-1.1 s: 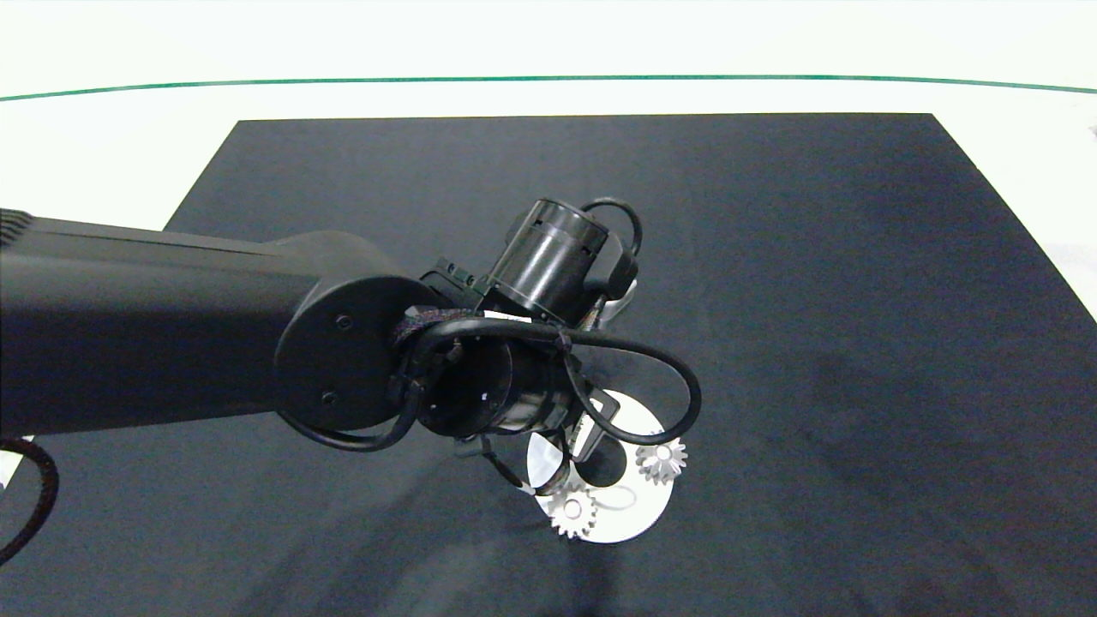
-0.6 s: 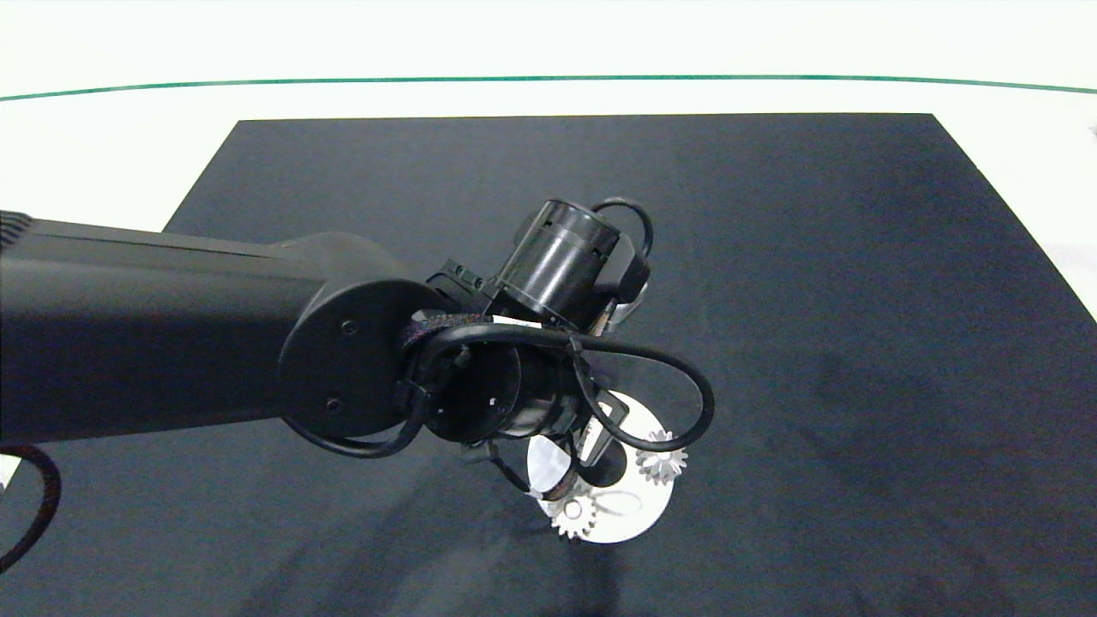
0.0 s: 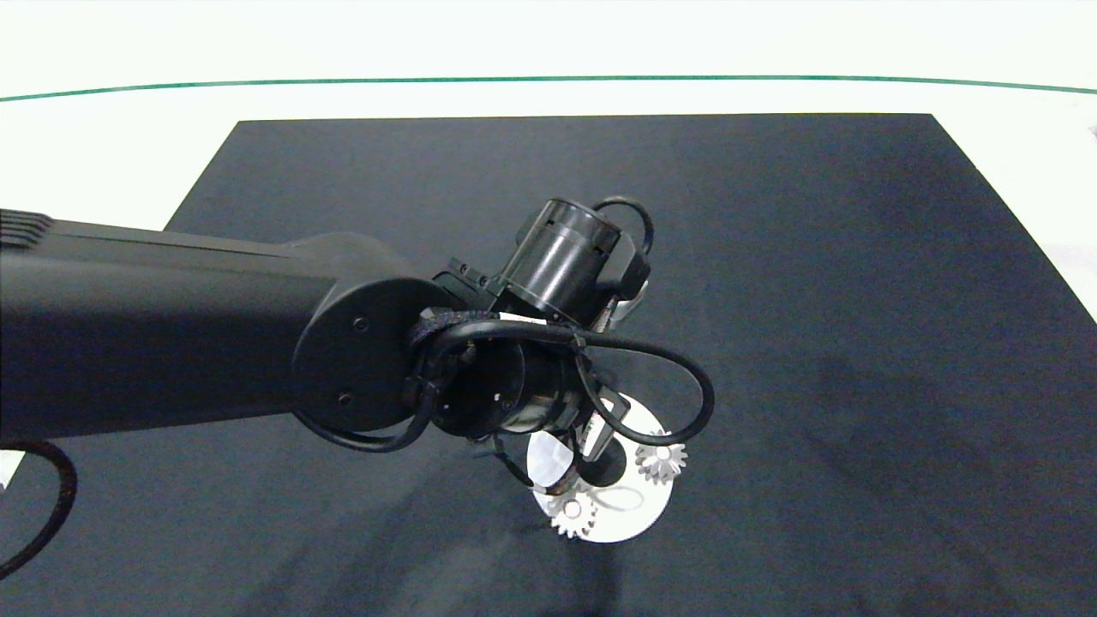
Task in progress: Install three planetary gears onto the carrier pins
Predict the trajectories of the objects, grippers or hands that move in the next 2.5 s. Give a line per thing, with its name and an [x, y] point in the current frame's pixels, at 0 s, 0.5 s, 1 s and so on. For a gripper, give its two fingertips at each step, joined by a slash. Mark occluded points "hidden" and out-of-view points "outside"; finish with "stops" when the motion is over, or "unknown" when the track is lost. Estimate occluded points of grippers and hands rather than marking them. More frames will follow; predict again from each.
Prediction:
robot's left gripper: [574, 390]/[588, 401] [563, 388]/[576, 398] [545, 377]/[592, 412] [528, 365]/[610, 428] [442, 341]/[533, 401] [123, 296]/[270, 327]

